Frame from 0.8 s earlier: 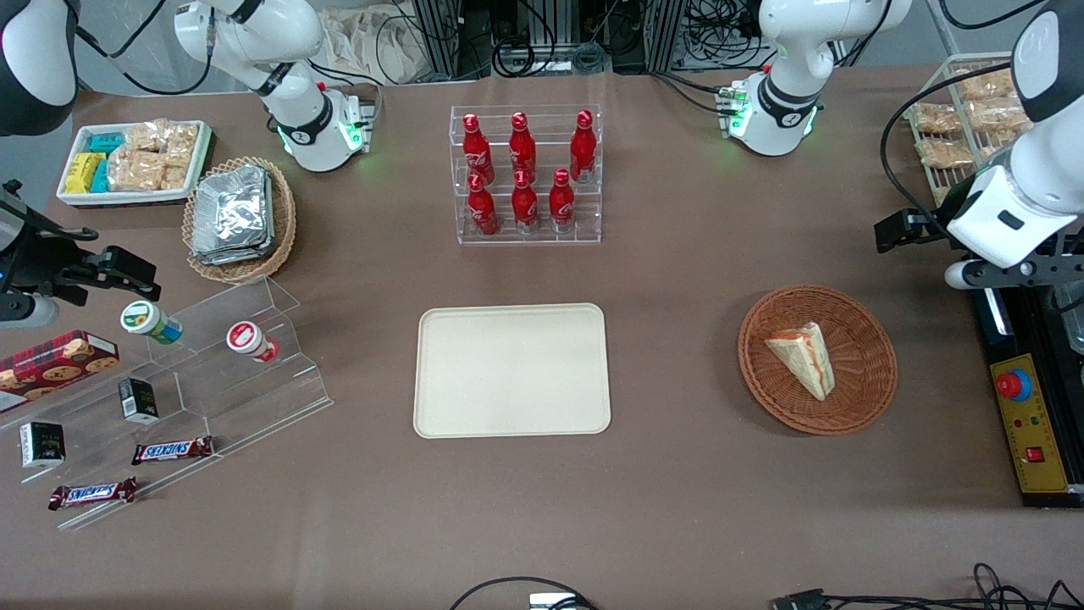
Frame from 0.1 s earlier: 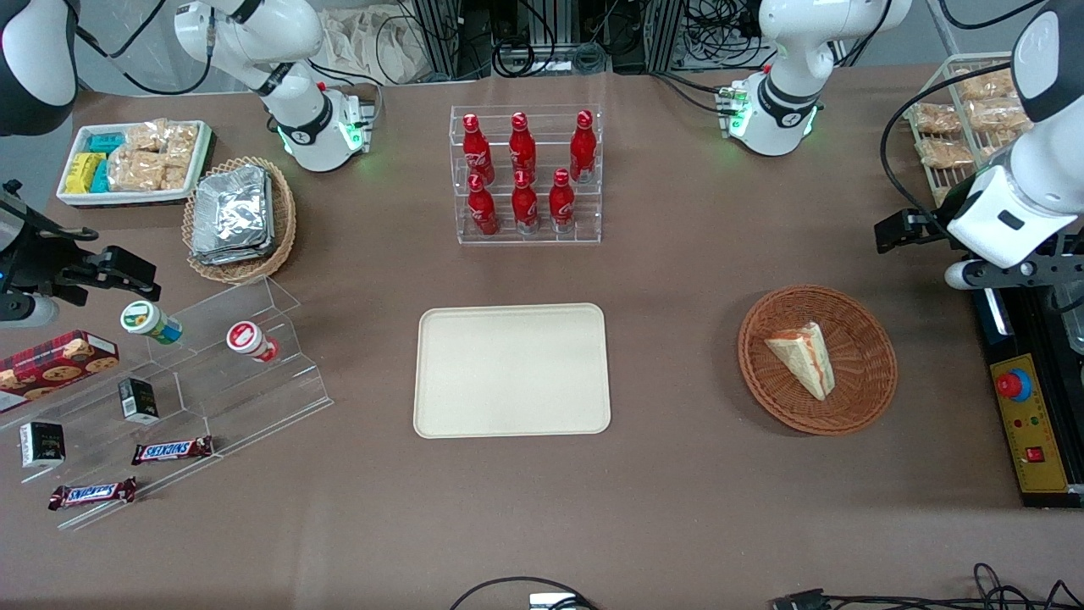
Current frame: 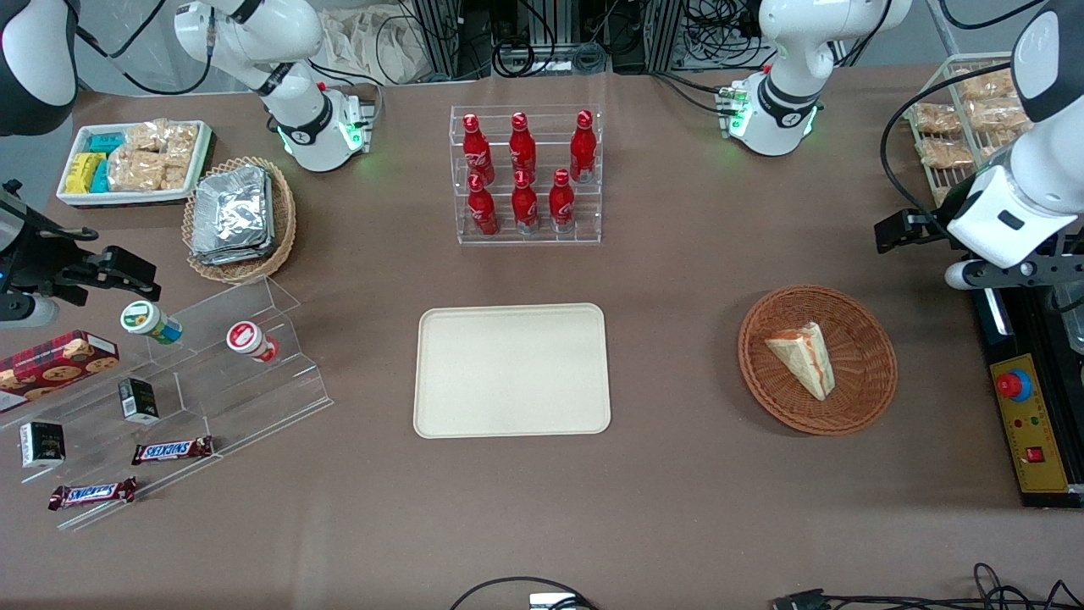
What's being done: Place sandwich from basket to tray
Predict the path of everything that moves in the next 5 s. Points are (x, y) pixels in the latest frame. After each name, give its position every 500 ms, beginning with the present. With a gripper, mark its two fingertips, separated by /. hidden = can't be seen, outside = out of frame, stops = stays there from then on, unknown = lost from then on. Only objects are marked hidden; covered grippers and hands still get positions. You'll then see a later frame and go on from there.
triangular sandwich: (805, 358) (805, 358) (805, 358) (805, 358) (805, 358) (804, 358) (780, 351) (708, 344) (645, 348) (606, 357) (572, 364)
gripper: (882, 247)/(949, 242) (877, 253)/(940, 242) (835, 305)/(881, 277) (800, 356)/(837, 327) (781, 360)/(815, 332) (785, 356)/(802, 343) (774, 342)/(787, 335) (706, 324)/(716, 324) (621, 334)/(634, 335) (573, 349)/(592, 351) (562, 352)/(602, 357)

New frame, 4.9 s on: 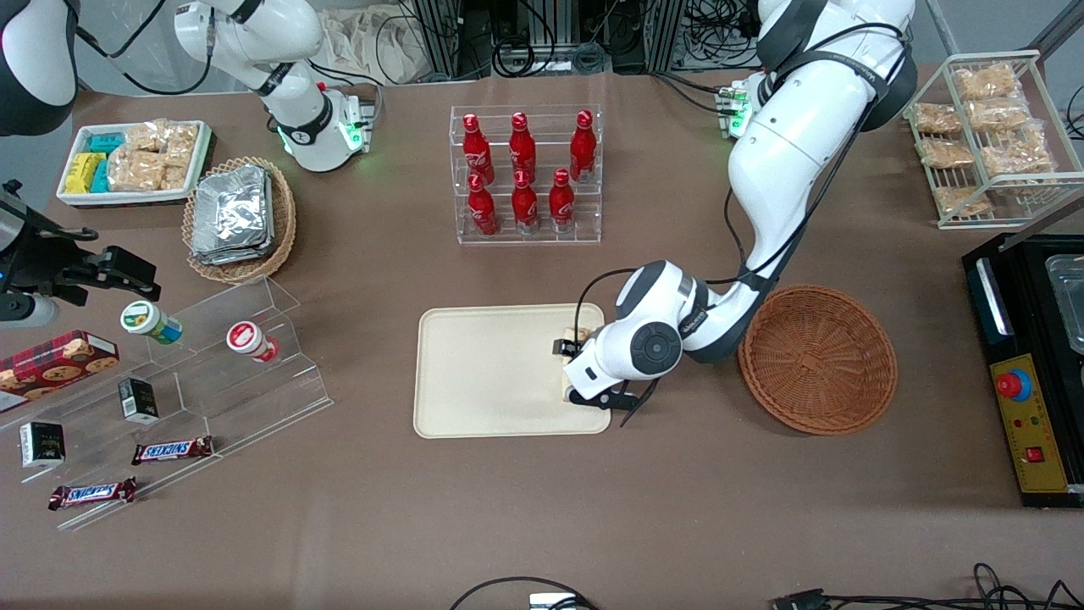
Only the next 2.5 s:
gripper: (564, 351)/(600, 355) (590, 365)/(637, 369) (795, 322)/(851, 319) (890, 245)/(959, 242) (864, 250)/(930, 247) (865, 241)/(932, 238)

